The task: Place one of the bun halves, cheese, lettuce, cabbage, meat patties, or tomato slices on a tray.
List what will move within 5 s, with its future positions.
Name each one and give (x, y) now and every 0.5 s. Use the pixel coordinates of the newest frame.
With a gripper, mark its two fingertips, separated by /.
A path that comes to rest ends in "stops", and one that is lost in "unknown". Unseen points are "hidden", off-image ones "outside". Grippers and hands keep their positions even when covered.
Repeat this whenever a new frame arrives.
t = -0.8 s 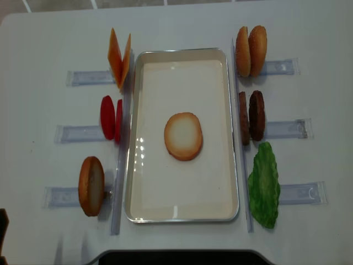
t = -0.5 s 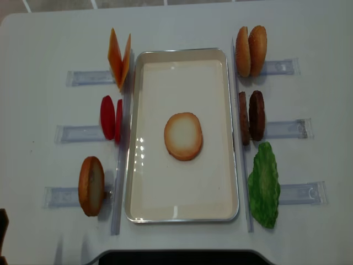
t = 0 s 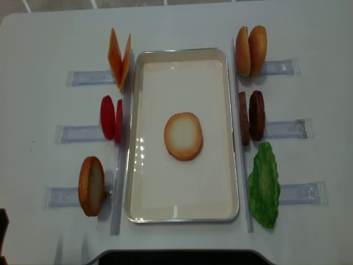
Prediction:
green lettuce leaf: (266, 179) (266, 179) (266, 179) (266, 179) (266, 179) (267, 181) (251, 174) (218, 158) (184, 141) (160, 133) (160, 133)
right gripper: outside outside outside (262, 153)/(290, 152) (265, 163)/(292, 162) (268, 168)/(284, 167) (253, 160)/(260, 160) (220, 143)/(226, 143) (187, 127)/(192, 126) (163, 120)/(168, 119) (163, 119)/(167, 118)

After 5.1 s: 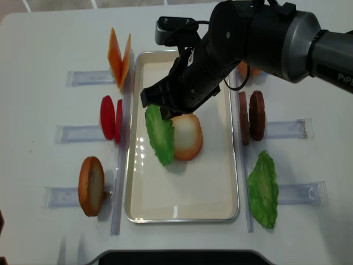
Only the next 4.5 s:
green lettuce leaf: (160, 134) (167, 132) (173, 138) (176, 139) stops
right gripper: (163, 119)/(168, 118) (170, 117)/(175, 116) (177, 110)/(197, 104) (190, 86)/(216, 74) outside outside outside outside outside outside
left gripper: (0, 211)/(3, 258) (0, 219)/(3, 258) outside outside outside outside outside outside outside outside

